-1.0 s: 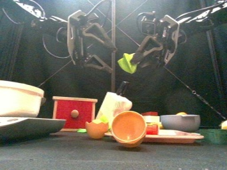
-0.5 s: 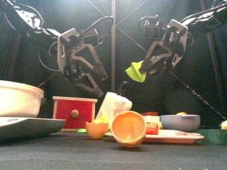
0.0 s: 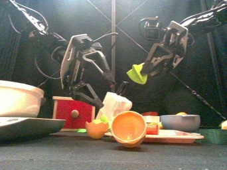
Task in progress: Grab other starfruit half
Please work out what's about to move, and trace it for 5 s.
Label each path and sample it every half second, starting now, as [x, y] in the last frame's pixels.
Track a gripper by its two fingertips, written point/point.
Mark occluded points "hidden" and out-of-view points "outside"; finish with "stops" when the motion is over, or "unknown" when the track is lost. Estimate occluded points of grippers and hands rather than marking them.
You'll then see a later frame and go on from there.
green starfruit half: [138, 74] [138, 74] [138, 74] [139, 75] [143, 78] [144, 79] [146, 81] [146, 82] [146, 83] [146, 85] [147, 89]
green starfruit half: [101, 123] [101, 123] [101, 123] [101, 123] [101, 124] [100, 124] [96, 120] [94, 119] [93, 121] stops
left gripper: [103, 107]/[114, 87] [101, 119]/[115, 103] [95, 118]/[107, 111] [96, 117]/[107, 115] [94, 123]/[103, 123] [93, 124]/[102, 125] [93, 117]/[101, 119] [92, 115]/[98, 118] [95, 118]/[100, 122] [98, 114]/[104, 117] [91, 109]/[97, 108]
right gripper: [141, 73]/[145, 76] [141, 73]/[145, 76] [141, 73]/[145, 76] [142, 74]/[147, 78] [146, 77]/[150, 80] [148, 79]/[152, 81] [149, 82]/[154, 83] [150, 83]/[155, 85] [150, 84]/[155, 86] [150, 86]/[155, 87] [151, 89]/[156, 91]

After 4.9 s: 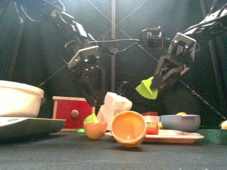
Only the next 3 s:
green starfruit half: [147, 88] [146, 92] [146, 93] stops
left gripper: [93, 106]/[101, 106] [84, 116]/[88, 117] [86, 121]/[92, 117] [85, 130]/[88, 127] [87, 129]/[94, 128] stops
right gripper: [151, 88]/[156, 90] [151, 92]/[155, 93] [151, 93]/[156, 94] stops

